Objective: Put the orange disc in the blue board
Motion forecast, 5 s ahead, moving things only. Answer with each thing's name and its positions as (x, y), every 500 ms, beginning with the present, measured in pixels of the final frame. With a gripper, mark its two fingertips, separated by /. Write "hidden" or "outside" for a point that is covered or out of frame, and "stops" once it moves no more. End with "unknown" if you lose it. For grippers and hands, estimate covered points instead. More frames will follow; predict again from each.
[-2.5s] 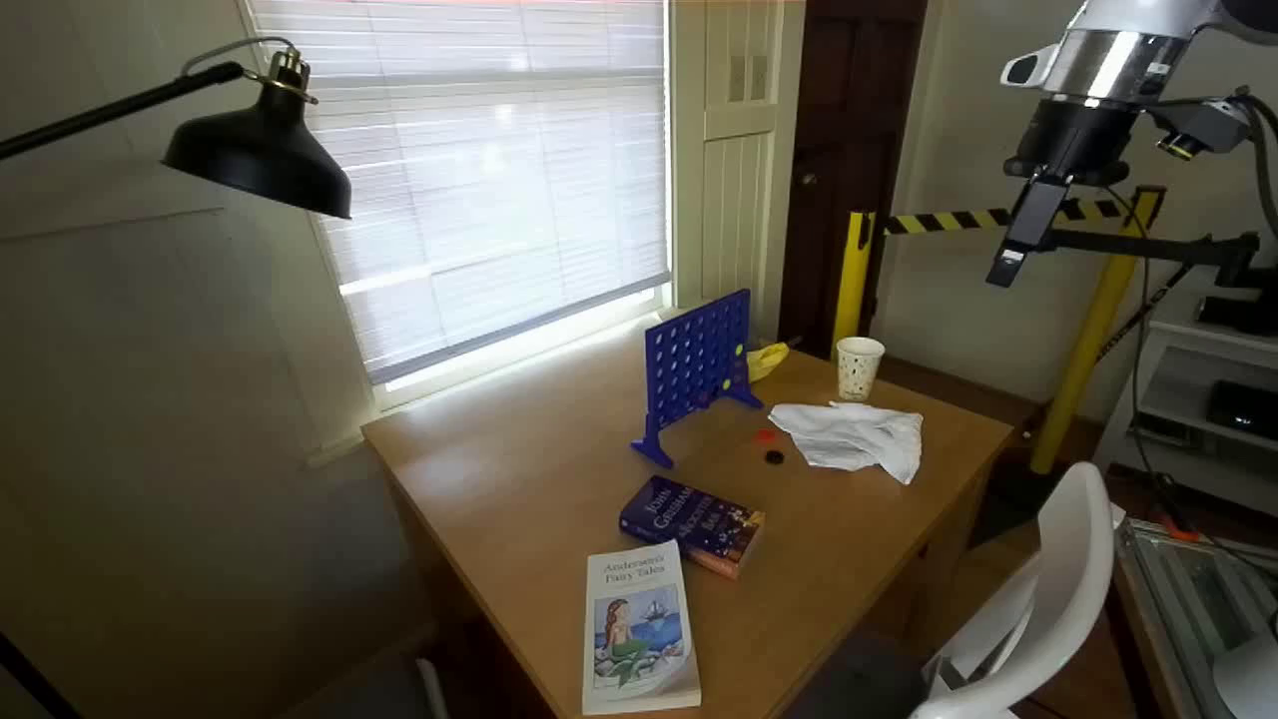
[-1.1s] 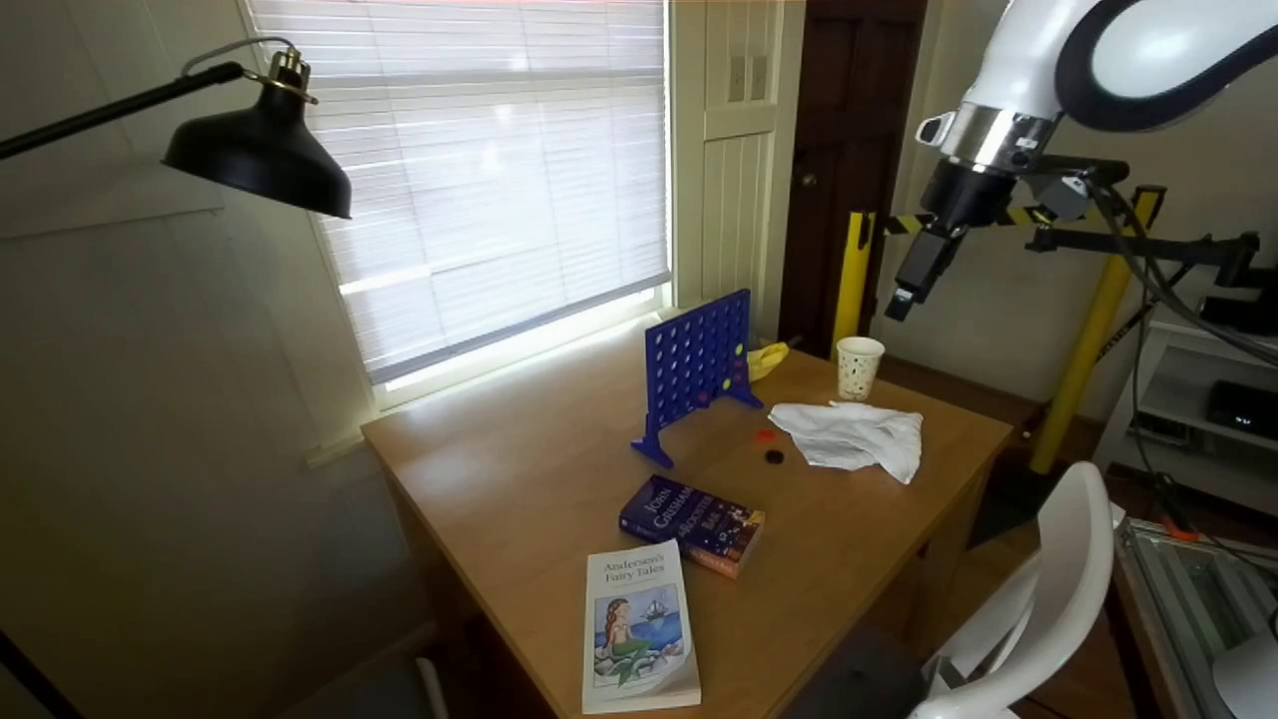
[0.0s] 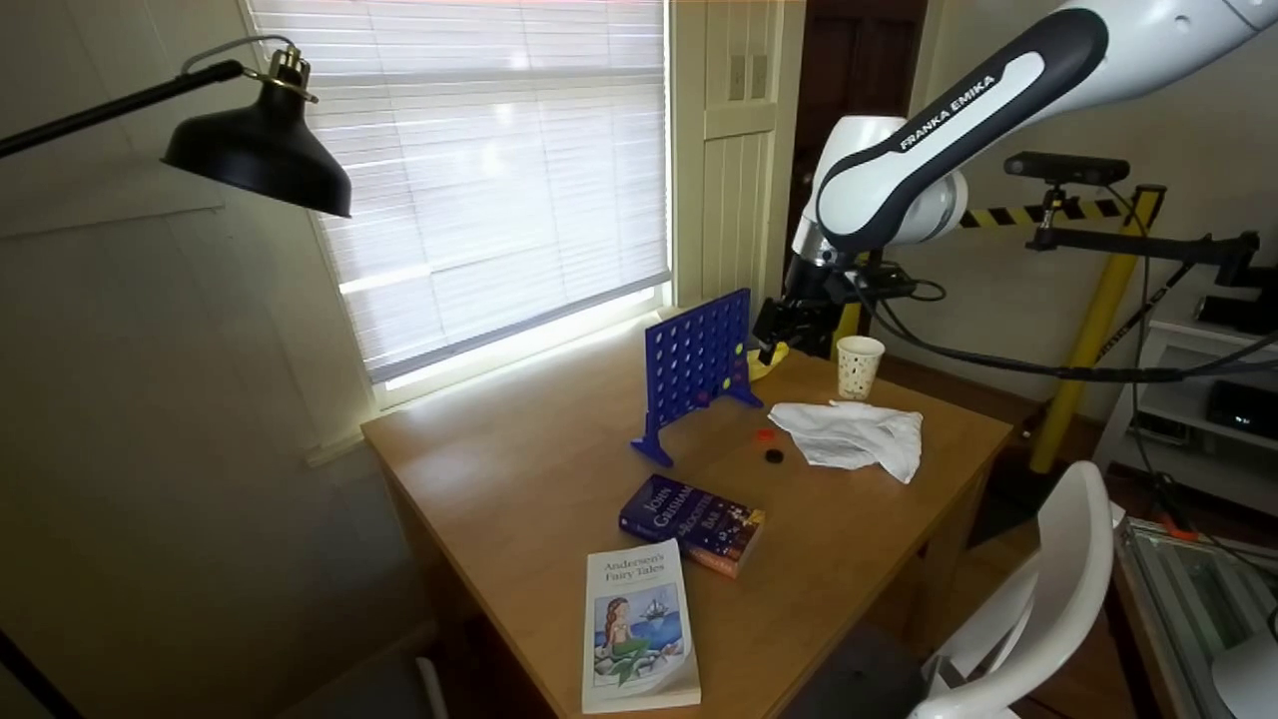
gripper: (806, 354)/(765, 363) (804, 365)/(764, 374) (811, 365)/(771, 375) (807, 395)/(767, 407) (801, 419)/(763, 431) (797, 429)/(758, 440) (791, 435)/(752, 446) (781, 433)/(742, 442) (776, 432)/(738, 441) stops

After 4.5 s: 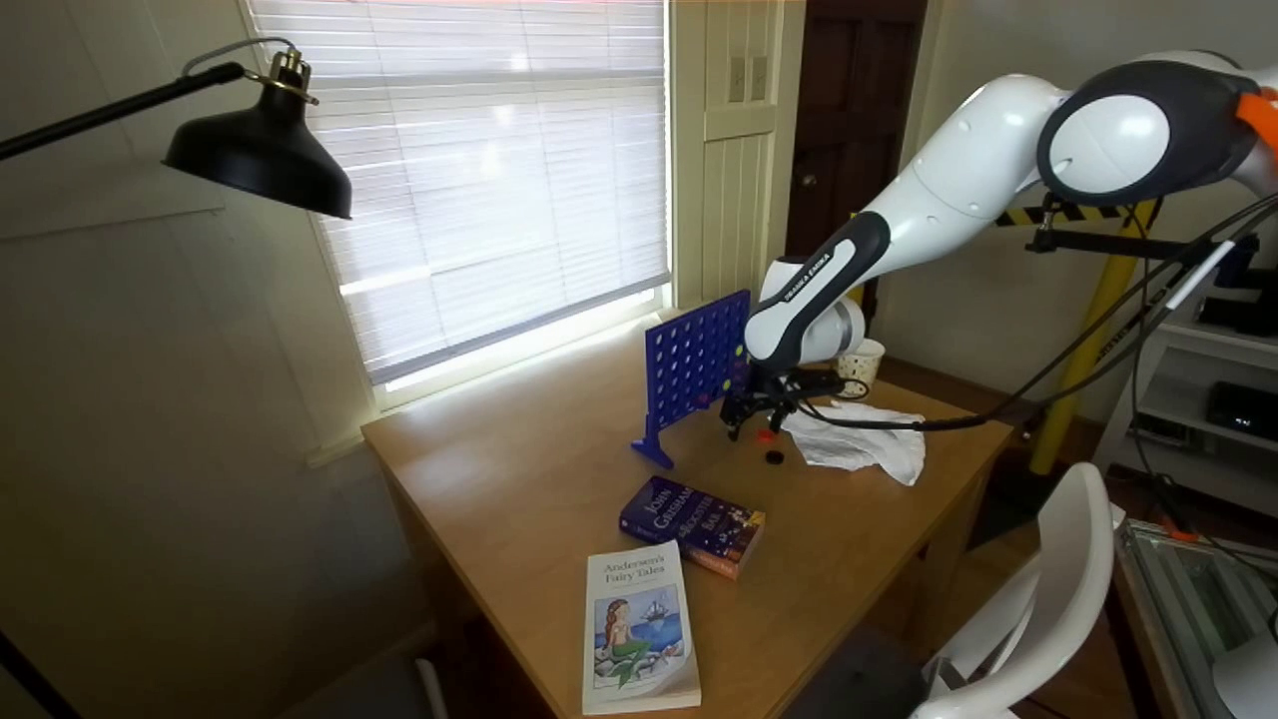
orange disc: (765, 435) (765, 435) (765, 435) (765, 435) (765, 435) (765, 435) (766, 435) (765, 408) (762, 350) (741, 281) (725, 246)
gripper: (772, 429)/(734, 438) (770, 429)/(736, 437) (770, 430)/(738, 437) (769, 429)/(741, 436) (770, 428)/(742, 435) (774, 429)/(750, 436) (773, 430)/(758, 435) (763, 417)/(750, 421) (768, 358)/(756, 359) (744, 280)/(734, 275) (724, 247)/(715, 240)

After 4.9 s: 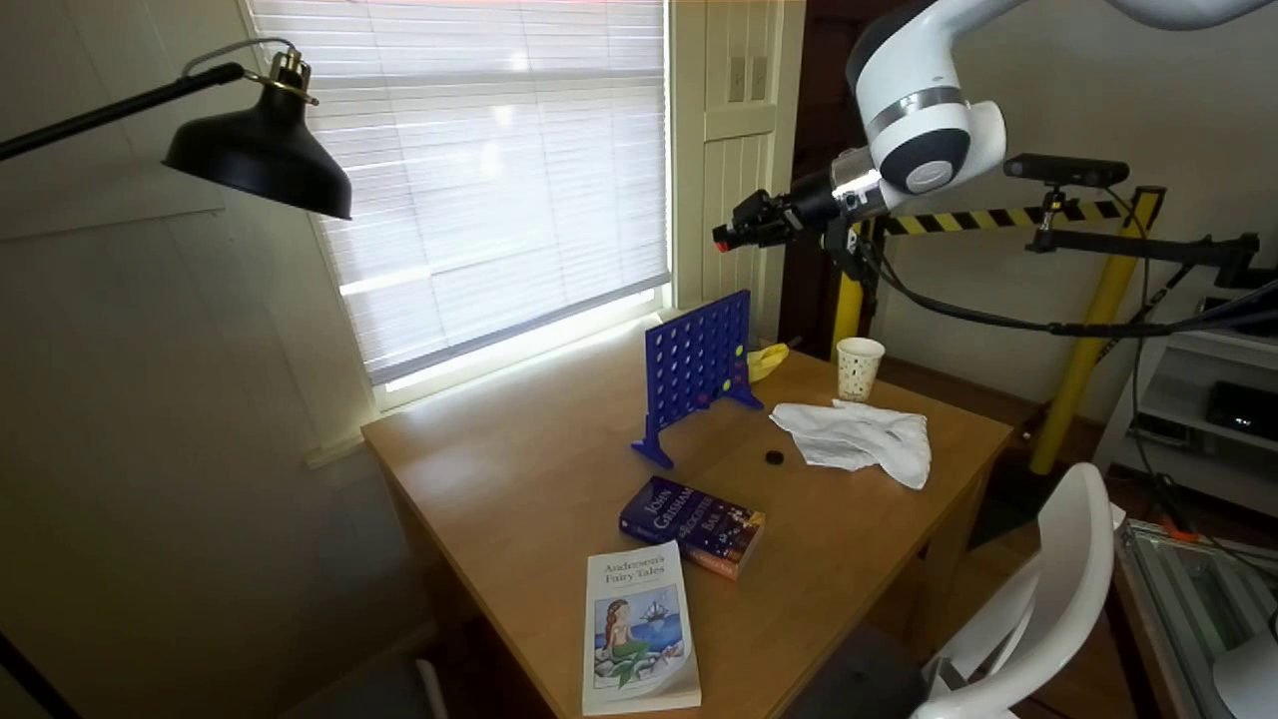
orange disc: (723, 246) (736, 249) (738, 245) (749, 246) (760, 251) (755, 258) (751, 264) (750, 265) (748, 273) (745, 279) (741, 281)
gripper: (723, 247)/(714, 240) (739, 252)/(729, 245) (740, 248)/(730, 243) (752, 238)/(742, 234) (757, 257)/(747, 255) (750, 264)/(740, 263) (753, 261)/(743, 260) (753, 262)/(743, 261) (750, 269)/(739, 268) (747, 275)/(737, 275) (743, 278)/(732, 278)

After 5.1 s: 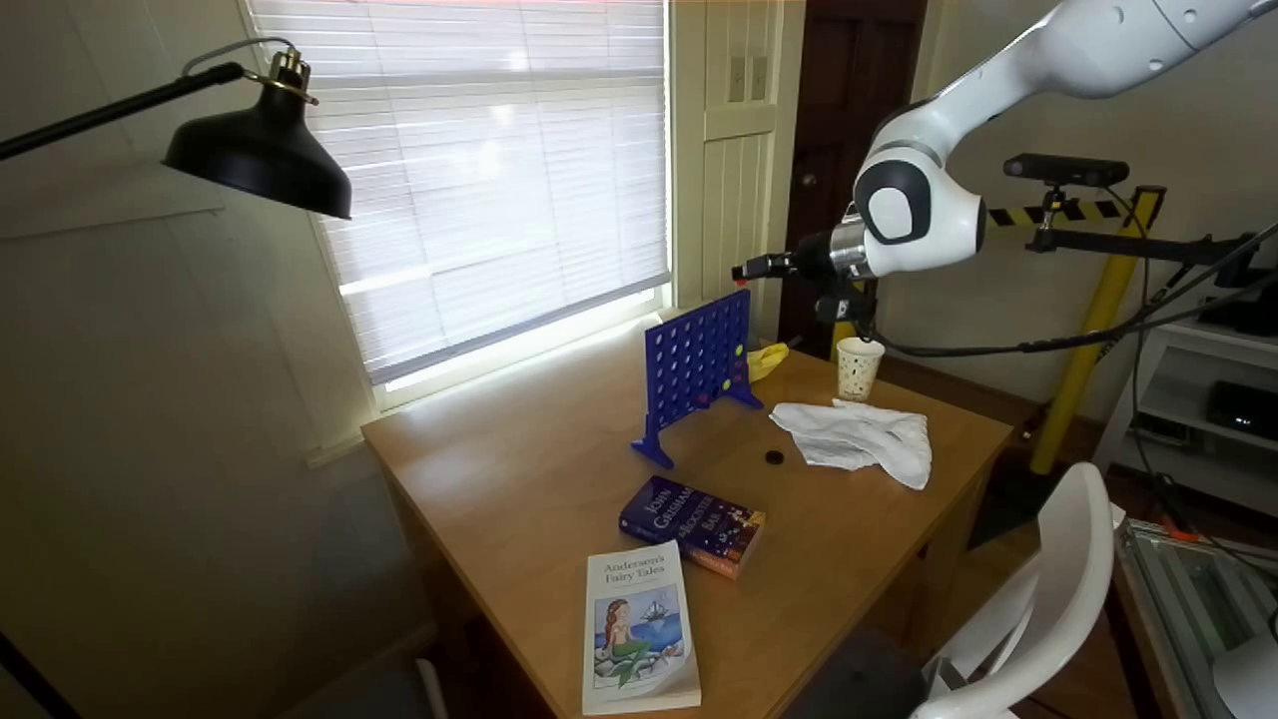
orange disc: (741, 282) (738, 287) (735, 290) (734, 290) (730, 294) (724, 298) (722, 293) (723, 290) (721, 296) stops
gripper: (743, 278)/(732, 277) (739, 283)/(729, 284) (737, 285)/(726, 286) (736, 286)/(726, 286) (734, 289)/(724, 290) (724, 297)/(714, 297) stops

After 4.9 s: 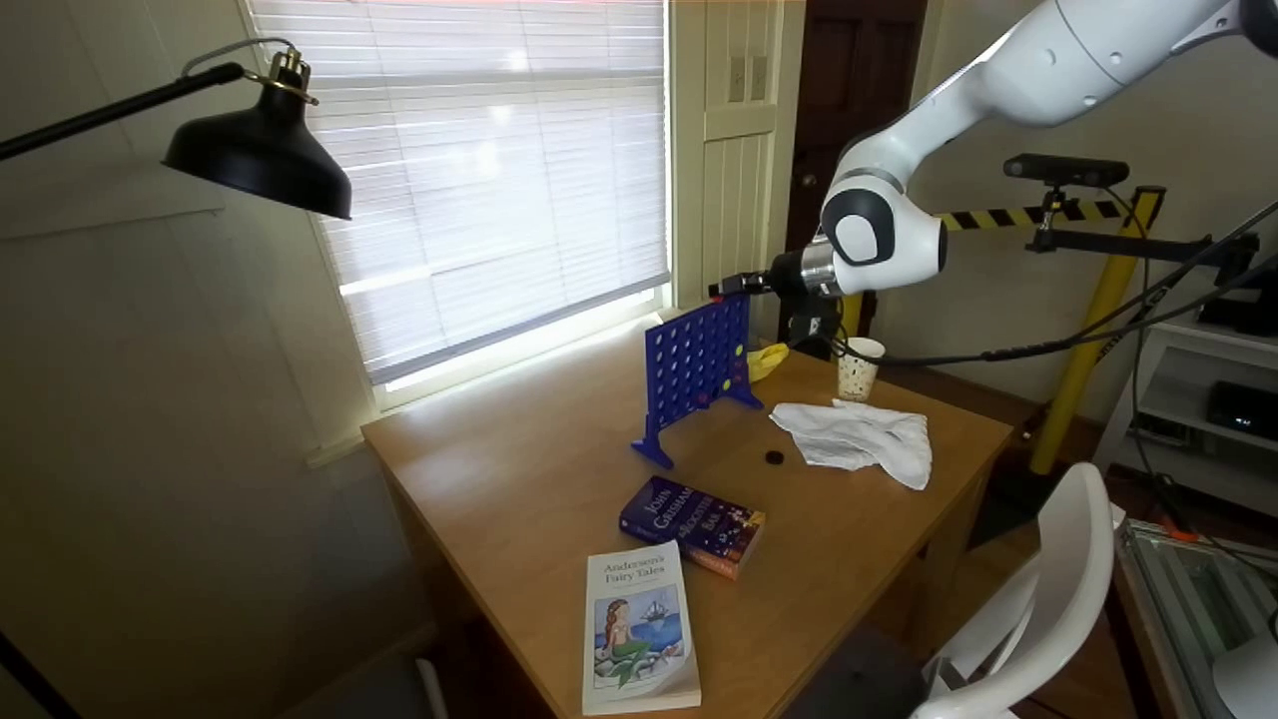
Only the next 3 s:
orange disc: (717, 300) (717, 300) (715, 301) (715, 302) (713, 372) stops
gripper: (720, 295)/(709, 295) (720, 296)/(710, 296) (717, 297)/(707, 297) (716, 297)/(706, 298) (717, 297)/(694, 299) (722, 262)/(696, 258) (782, 198)/(747, 198)

